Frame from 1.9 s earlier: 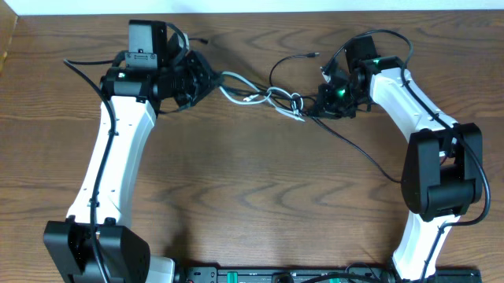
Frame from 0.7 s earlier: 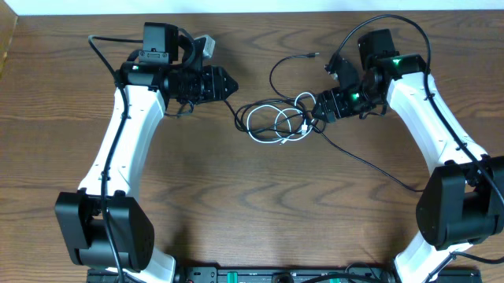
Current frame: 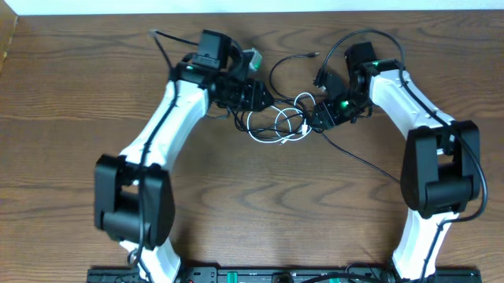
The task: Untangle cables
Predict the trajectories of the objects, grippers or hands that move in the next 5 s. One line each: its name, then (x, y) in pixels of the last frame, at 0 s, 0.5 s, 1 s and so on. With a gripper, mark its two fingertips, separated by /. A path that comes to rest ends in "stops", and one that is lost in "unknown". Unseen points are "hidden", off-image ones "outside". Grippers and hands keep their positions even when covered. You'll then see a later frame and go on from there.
white cable: (283, 121) (283, 121) (283, 125) (264, 119) (265, 119) (261, 100) (261, 101) (257, 105) (256, 110) (259, 112) (275, 115)
long black cable: (356, 130) (356, 130) (356, 130) (354, 123) (354, 123) (350, 119) (349, 118) (340, 117) (339, 118) (343, 117) (349, 118)
coiled black cable: (268, 116) (268, 116) (265, 119) (243, 117) (245, 116) (247, 106) (247, 108) (244, 110) (246, 112) (251, 113) (263, 117)
robot's left gripper: (259, 101)/(274, 102) (278, 118)/(292, 121) (280, 123)/(281, 123) (251, 118)/(252, 118) (259, 113)/(260, 113) (264, 86)/(265, 86) (264, 88)/(265, 88) (264, 89)/(265, 89) (257, 86)/(258, 86) stops
robot's right gripper: (311, 125)/(323, 120) (313, 123)/(315, 122) (309, 120)/(309, 120) (341, 78)/(341, 78) (334, 85)/(336, 84) (315, 89)/(320, 87) (301, 88)/(303, 83) (274, 93)/(271, 86) (274, 90)/(274, 90) (297, 83)/(297, 83) (323, 113)/(323, 113)

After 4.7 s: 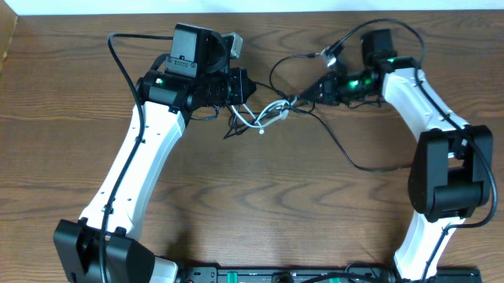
white cable: (262, 112) (283, 117) (304, 122) (301, 127) (283, 131) (283, 131) (283, 131) (283, 131) (286, 132) (290, 134) (292, 133)
long black cable: (346, 116) (351, 119) (356, 121) stops
coiled black cable: (254, 113) (269, 119) (285, 125) (281, 129) (266, 132) (266, 132) (266, 132) (266, 132) (269, 133) (275, 133) (275, 132)
robot's left gripper: (253, 87)/(254, 87) (254, 89)/(256, 89) (229, 67)/(230, 67) (195, 67)/(196, 66) (226, 80)/(242, 81) (265, 100)/(279, 102) (273, 113)/(287, 116) (286, 129)/(299, 133) (293, 133)/(305, 137) (306, 140)/(317, 144) (301, 137)/(302, 137)
robot's right gripper: (304, 99)/(304, 99) (341, 116)/(341, 116) (366, 118)/(366, 118) (351, 115)/(351, 115) (329, 110)/(329, 110) (328, 111)/(343, 113) (338, 110)/(356, 113) (339, 111)/(359, 114) stops

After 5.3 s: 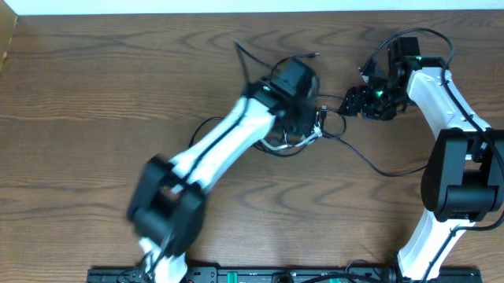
white cable: (292, 131) (294, 114) (292, 107) (284, 106) (290, 92) (295, 80) (293, 99) (283, 107) (291, 118) (295, 124) (295, 124)
coiled black cable: (275, 131) (276, 130) (272, 130) (266, 130) (272, 115) (295, 104) (314, 111) (298, 111) stops
robot's left gripper: (307, 123)/(308, 123) (314, 69)/(316, 69) (298, 56)/(300, 56) (288, 51)/(289, 51) (282, 50)/(283, 50) (234, 39)/(236, 38) (203, 42)/(204, 41) (214, 52)/(216, 52) (222, 68)/(241, 64) (248, 79)/(267, 78) (306, 92)/(330, 101)
robot's right gripper: (340, 112)/(361, 115) (333, 105)/(350, 108) (318, 95)/(336, 89) (293, 112)/(306, 101) (310, 101)/(310, 101) (358, 101)/(358, 101) (380, 105)/(380, 105) (326, 86)/(326, 86) (338, 74)/(338, 74) (366, 79)/(385, 82) (396, 78)/(420, 87)

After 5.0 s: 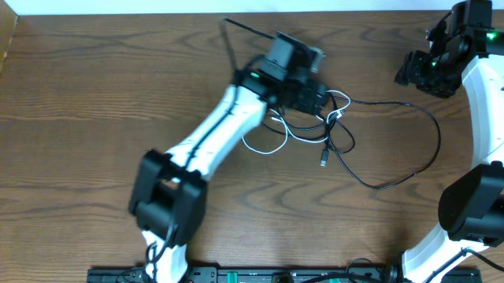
white cable: (295, 124) (295, 124) (295, 124) (288, 116) (288, 121) (299, 122) (301, 119) (288, 102) (282, 96) (278, 96) (274, 93)
long black cable: (358, 127) (358, 127) (358, 127) (356, 119) (355, 115) (355, 117) (350, 118) (347, 114) (344, 112) stops
coiled black cable: (298, 108) (298, 108) (298, 108) (294, 101) (292, 100) (291, 105) (282, 106) (269, 99) (264, 100) (262, 101) (257, 97)
robot's left gripper: (306, 92)/(330, 101) (326, 105)/(348, 117) (334, 107)/(336, 108) (321, 95)/(322, 96) (320, 74)/(321, 74) (320, 68)/(321, 68) (308, 53)/(309, 53) (284, 17)/(286, 18) (282, 21)/(283, 22) (272, 16)/(273, 16) (269, 15)/(270, 15)
robot's right gripper: (396, 78)/(420, 87) (395, 79)/(420, 87) (394, 79)/(420, 87) (381, 85)/(406, 92) (343, 75)/(360, 77) (314, 84)/(331, 85) (320, 93)/(339, 97) (311, 99)/(329, 102) (315, 85)/(334, 83) (289, 98)/(306, 92) (285, 101)/(300, 94)

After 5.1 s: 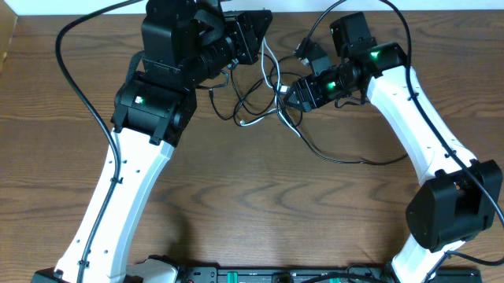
white cable: (273, 92) (271, 91) (271, 84) (268, 78) (223, 73) (206, 84) (236, 80) (238, 83) (239, 85) (241, 85) (262, 83)
long black cable: (340, 110) (339, 109) (338, 108) (336, 106) (324, 112) (295, 119) (303, 119) (303, 119) (303, 119) (305, 119) (315, 119)
coiled black cable: (256, 96) (254, 94) (248, 86) (241, 77) (220, 72) (189, 101) (224, 85) (224, 85) (224, 86) (227, 86) (244, 81)
robot's left gripper: (267, 15)/(269, 15) (263, 12)/(264, 12) (262, 12)/(264, 12) (255, 11)/(257, 11) outside outside (225, 7)/(226, 6) (241, 9)/(242, 8) (241, 8)/(242, 7) (240, 10)/(241, 9) (224, 14)/(225, 14)
robot's right gripper: (285, 101)/(302, 94) (276, 107)/(292, 98) (272, 104)/(282, 99) (291, 99)/(291, 99) (335, 102)/(335, 102) (312, 103)/(322, 102) (304, 97)/(320, 94) (269, 95)/(282, 89) (241, 95)/(257, 91) (241, 94)/(241, 94) (278, 91)/(278, 91)

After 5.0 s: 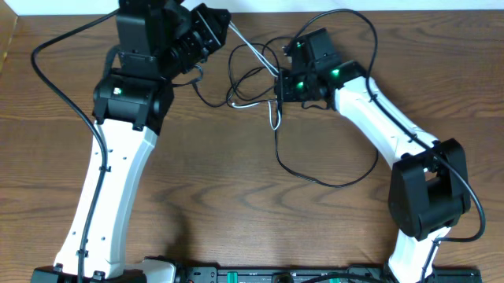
white cable: (262, 83) (277, 100) (290, 119) (289, 126) (304, 126) (310, 132) (311, 134) (311, 134) (311, 136) (309, 134) (307, 130)
long black cable: (315, 119) (322, 125) (331, 131) (335, 130) (344, 130) (346, 132) (346, 132) (346, 132) (346, 132) (345, 130) (343, 126)
coiled black cable: (244, 81) (253, 92) (260, 105) (254, 122) (273, 128) (279, 126) (280, 126) stops
robot's left gripper: (224, 14)/(225, 14) outside (198, 40)/(199, 39) (227, 56)/(229, 55) (252, 73)/(266, 72) (254, 72)/(269, 73) (292, 99)/(308, 102) (321, 119)/(337, 125) (315, 128)/(328, 133) (318, 135)/(319, 136) (320, 101)/(322, 102)
robot's right gripper: (278, 91)/(278, 91) (307, 106)/(307, 106) (303, 116)/(303, 116) (295, 117)/(295, 117) (309, 115)/(314, 114) (318, 116)/(340, 115) (353, 103)/(377, 109) (365, 101)/(389, 109) (364, 102)/(389, 109) (361, 102)/(386, 109) (339, 82)/(355, 84)

